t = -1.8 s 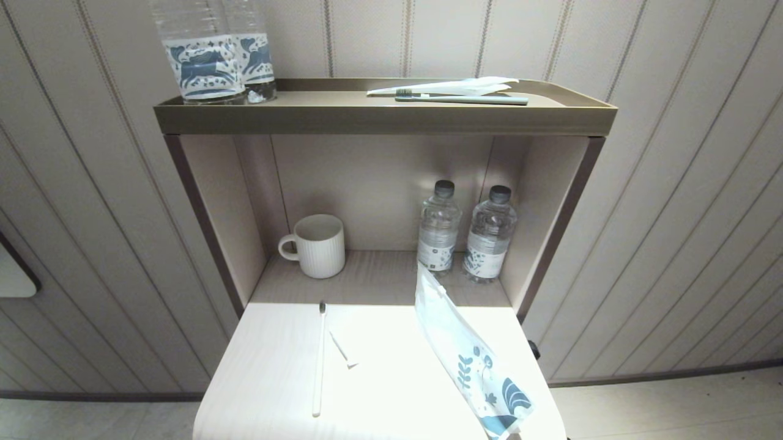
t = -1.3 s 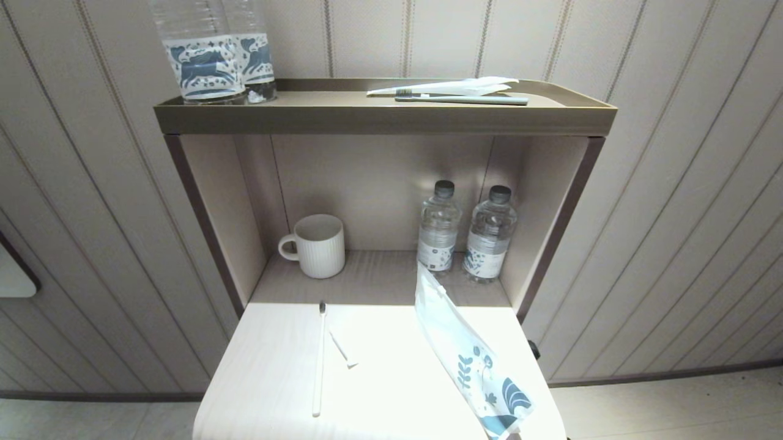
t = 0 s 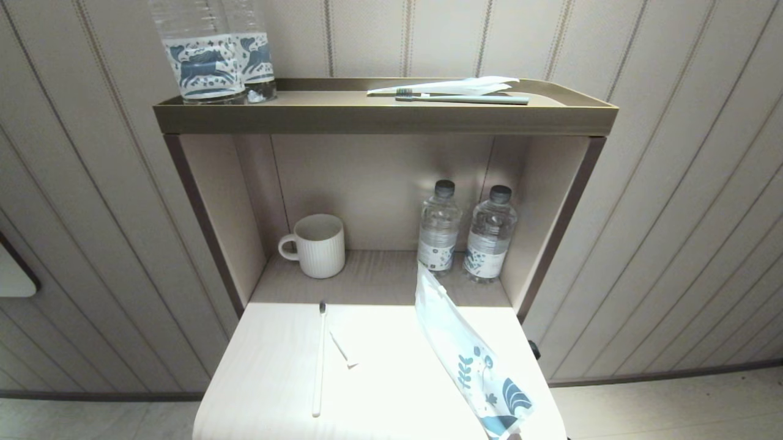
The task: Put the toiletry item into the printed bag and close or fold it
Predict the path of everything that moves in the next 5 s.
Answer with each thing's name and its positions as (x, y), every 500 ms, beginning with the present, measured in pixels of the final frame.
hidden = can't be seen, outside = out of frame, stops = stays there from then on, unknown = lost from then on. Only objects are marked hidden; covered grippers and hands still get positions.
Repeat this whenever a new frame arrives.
printed zip bag: (471, 357) (471, 357) (471, 357) (471, 357) (471, 357) (471, 357) (469, 356) (474, 353) (507, 355) (569, 380) (572, 404)
robot's left gripper: outside outside outside outside outside outside outside outside outside outside (14, 400)
robot's right gripper: outside outside (558, 429) (512, 402) (503, 395) (501, 393) (500, 385) (501, 388) (553, 395) outside outside

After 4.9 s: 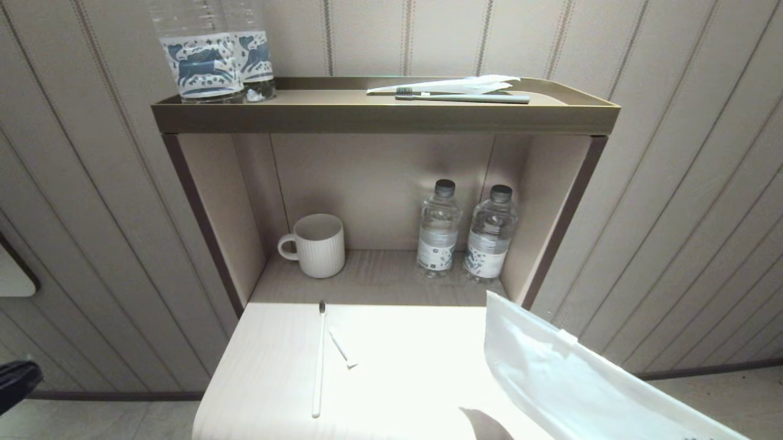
printed zip bag: (599, 396) (499, 423) (428, 426) (352, 430) (288, 432) (214, 437) (230, 433) (239, 430) (245, 428) (282, 433) (286, 433)
robot's left gripper: (3, 393) (11, 421) (100, 397) (181, 373) (231, 386) (258, 411) (266, 420) (266, 431) stops

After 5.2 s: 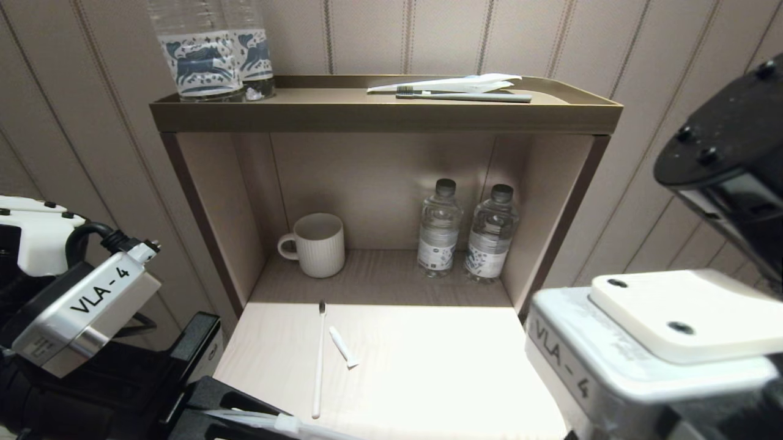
printed zip bag: (288, 433) (410, 416) (498, 407) (525, 409) (530, 409) (533, 408) (531, 407) (531, 408) (529, 412) (527, 416) (525, 418)
robot's left gripper: (267, 434) (303, 408) (367, 378) (393, 383) (400, 378) (402, 381) (401, 382) (400, 384) stops
robot's right gripper: outside outside (493, 410) (473, 372) (468, 357) (466, 353) (463, 357) (466, 362) (528, 369) (612, 394) (681, 415)

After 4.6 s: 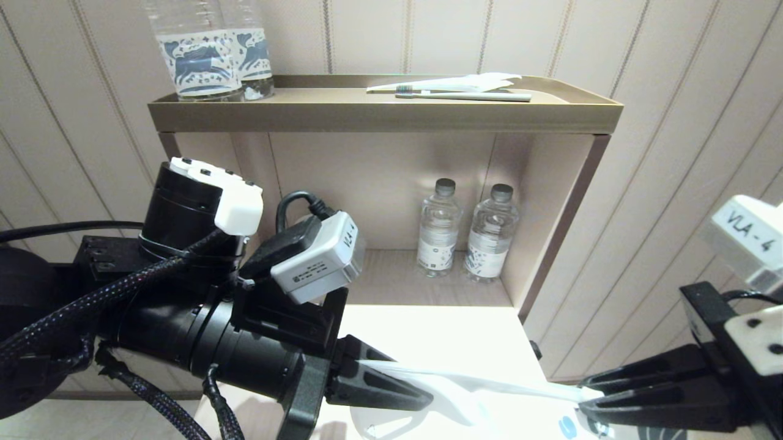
printed zip bag: (526, 417) (524, 418) (524, 418) (527, 412) (530, 409) (535, 406) (510, 390) (495, 381) (496, 381) (492, 367) (484, 334)
robot's left gripper: (396, 386) (395, 388) (395, 387) (396, 386) (395, 386) (396, 383) (404, 380) (415, 375) (414, 377) (398, 387) (349, 373)
robot's right gripper: (624, 398) (691, 415) (708, 422) (708, 428) (686, 439) (666, 432) (627, 408) (574, 392) (581, 390) (591, 372) (593, 335)

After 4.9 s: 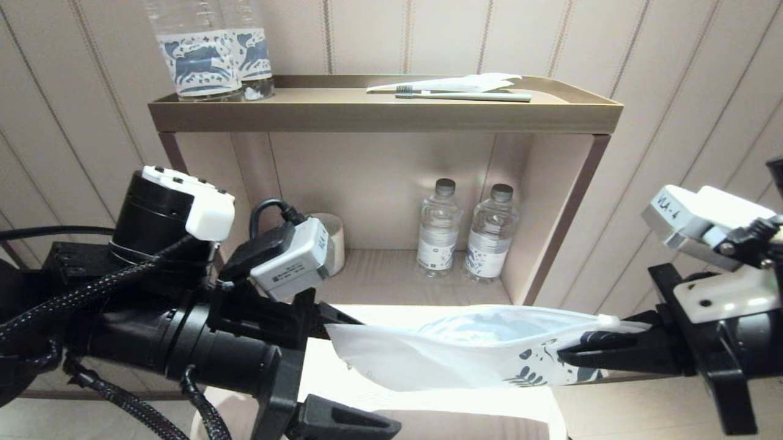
printed zip bag: (483, 348) (486, 296) (489, 261) (493, 253) (497, 244) (501, 239) (500, 238) (500, 237) (501, 237) (491, 250) (470, 276)
white toothbrush: (319, 358) (319, 358) (319, 358) (319, 358) (319, 358) (319, 358) (321, 358) (324, 355) (328, 349) (335, 319) (346, 261)
small white toothpaste tube: (343, 347) (343, 347) (343, 347) (343, 347) (343, 347) (343, 347) (343, 347) (385, 360) (456, 382) (495, 394) (496, 394)
robot's left gripper: (365, 377) (306, 368) (307, 362) (300, 373) (309, 369) (312, 370) (308, 373) (311, 370) (312, 363) (321, 339) (308, 247)
robot's right gripper: (592, 348) (594, 297) (597, 274) (603, 268) (601, 264) (604, 260) (603, 260) (605, 256) (604, 257) (600, 262) (587, 301)

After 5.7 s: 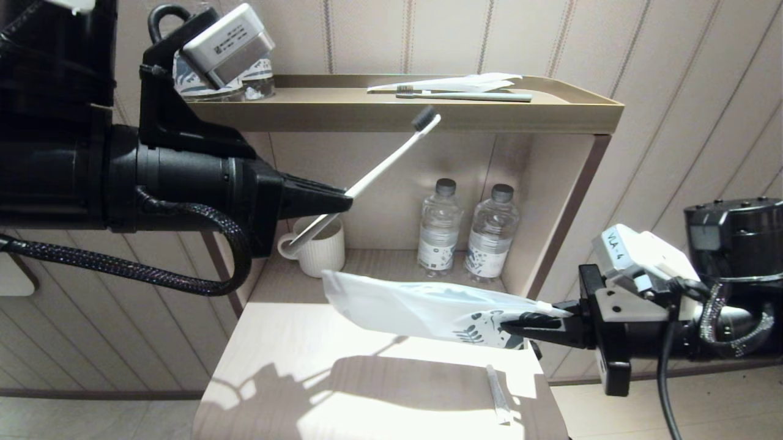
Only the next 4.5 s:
printed zip bag: (440, 312) (436, 322) (429, 329) (426, 339) stops
white toothbrush: (361, 185) (401, 260) (369, 301) (354, 314) (340, 323) (344, 310) (361, 332) (363, 342) (340, 321) (333, 310)
robot's left gripper: (329, 203) (381, 262) (310, 295) (287, 303) (312, 313) (312, 302) (325, 329) (335, 337) (308, 306) (311, 310)
robot's right gripper: (527, 322) (520, 328) (517, 333) (511, 342) stops

